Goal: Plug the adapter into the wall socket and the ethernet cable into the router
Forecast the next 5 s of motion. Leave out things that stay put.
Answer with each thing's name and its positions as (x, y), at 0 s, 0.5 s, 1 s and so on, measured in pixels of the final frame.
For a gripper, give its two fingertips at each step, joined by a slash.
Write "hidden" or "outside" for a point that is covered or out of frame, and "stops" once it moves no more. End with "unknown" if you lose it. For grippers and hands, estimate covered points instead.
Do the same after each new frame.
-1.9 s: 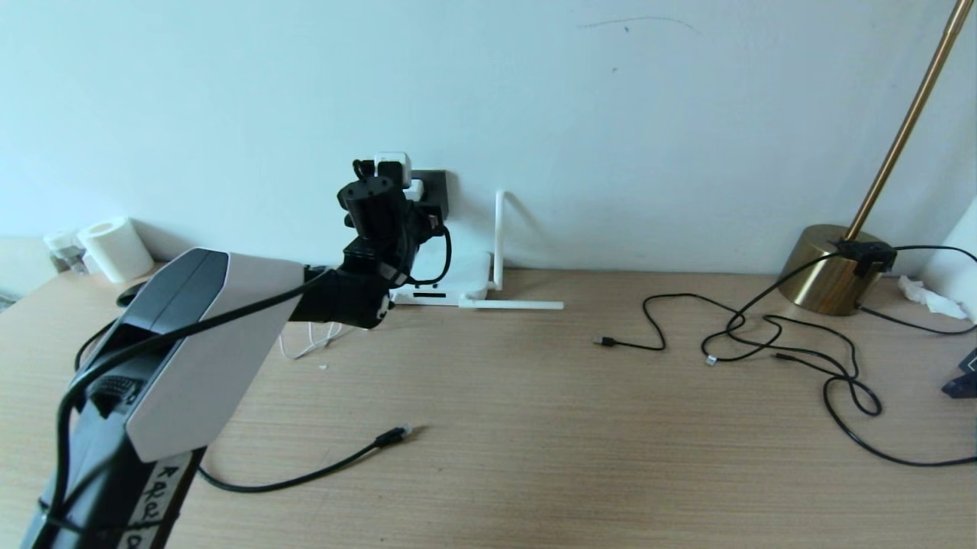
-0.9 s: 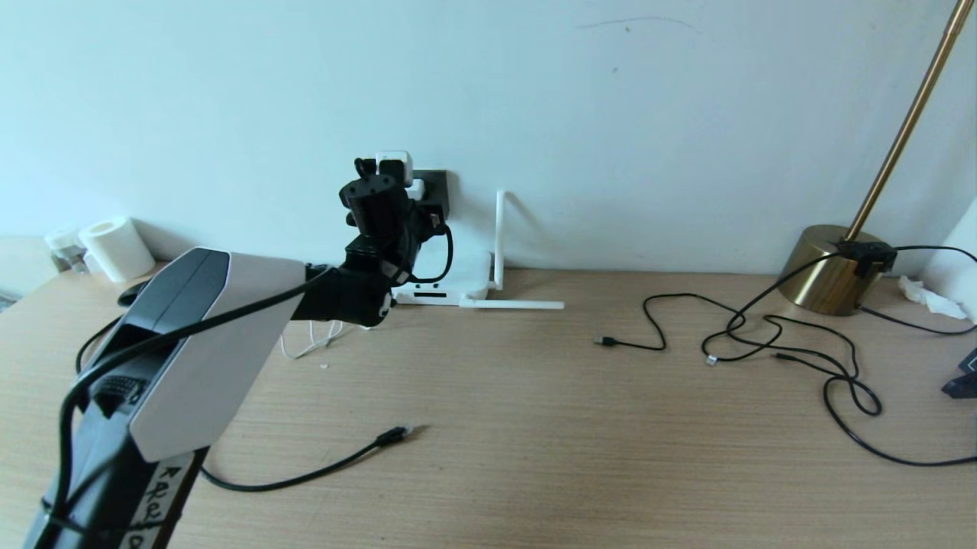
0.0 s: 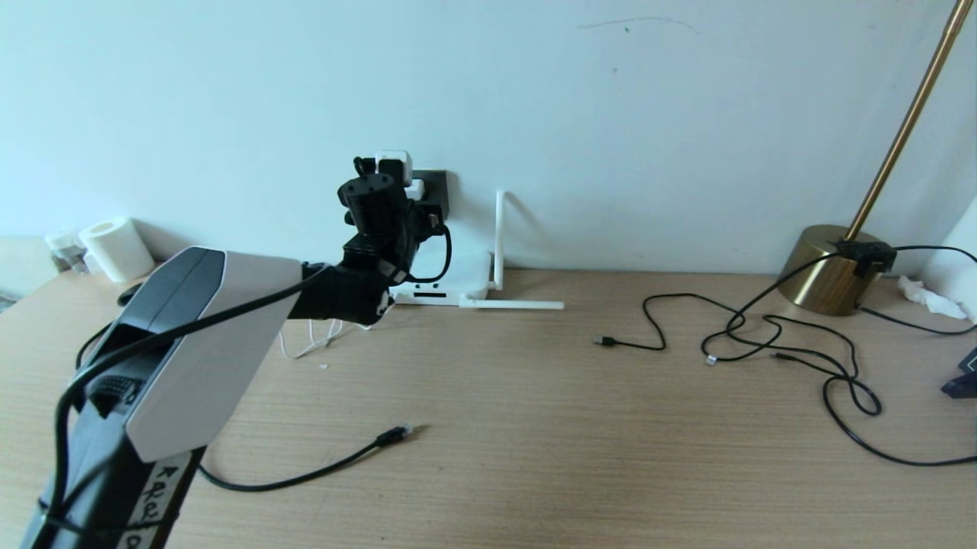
black robot gripper: (401, 197)/(426, 198) (401, 197)/(426, 198) (400, 195)/(424, 197) (400, 195)/(424, 197) (395, 194)/(430, 195) (390, 192)/(436, 194) (382, 197)/(430, 198) (370, 189)/(403, 193) (359, 182)/(376, 188) (362, 238)/(368, 247) (395, 419)/(401, 433)

